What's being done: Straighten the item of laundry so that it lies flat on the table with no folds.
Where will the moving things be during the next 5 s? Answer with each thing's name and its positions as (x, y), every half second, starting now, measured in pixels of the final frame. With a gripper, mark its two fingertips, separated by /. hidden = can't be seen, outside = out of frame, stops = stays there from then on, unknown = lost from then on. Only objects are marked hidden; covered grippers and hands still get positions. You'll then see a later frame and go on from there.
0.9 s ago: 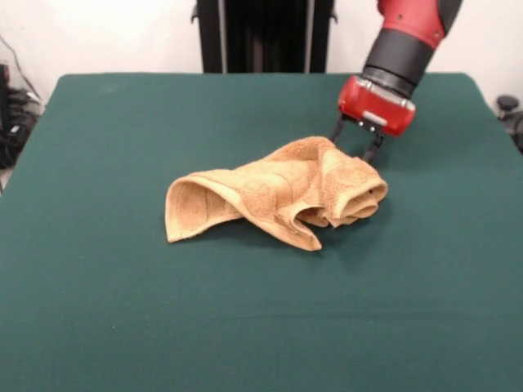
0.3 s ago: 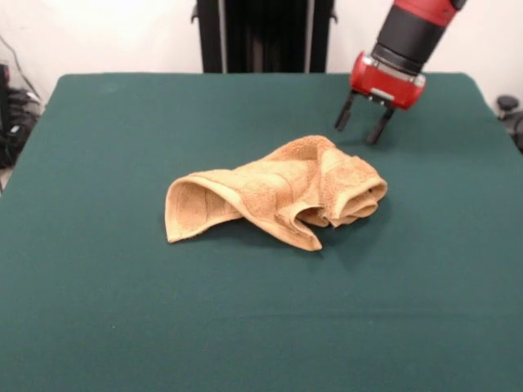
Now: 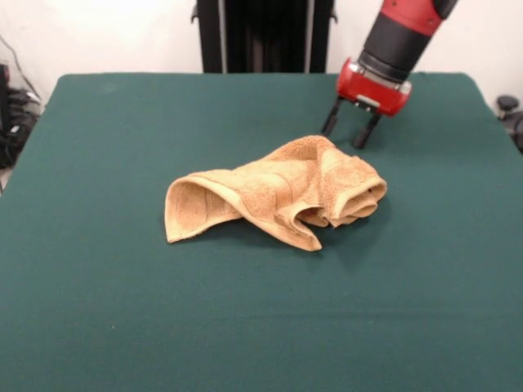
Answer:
gripper: (354, 148)/(330, 137) (354, 149)/(330, 141) (354, 150)/(331, 143) (354, 151)/(331, 145) (354, 152)/(332, 147) (354, 152)/(333, 148) (354, 152)/(332, 149) (353, 153)/(328, 152) stops

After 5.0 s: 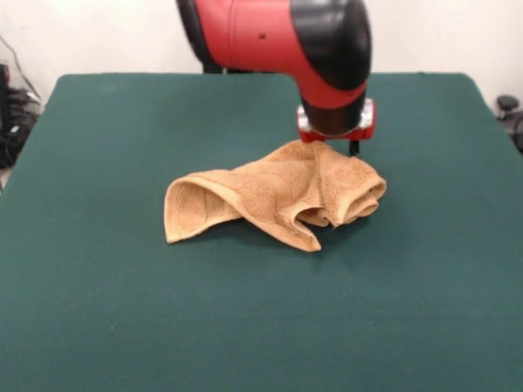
gripper: (352, 154)/(325, 155) (352, 153)/(325, 155) (352, 152)/(325, 155) (351, 162)/(324, 156) (348, 163)/(323, 154) (345, 166)/(320, 157) (346, 166)/(319, 163) (346, 162)/(319, 165) (343, 157)/(317, 165) stops

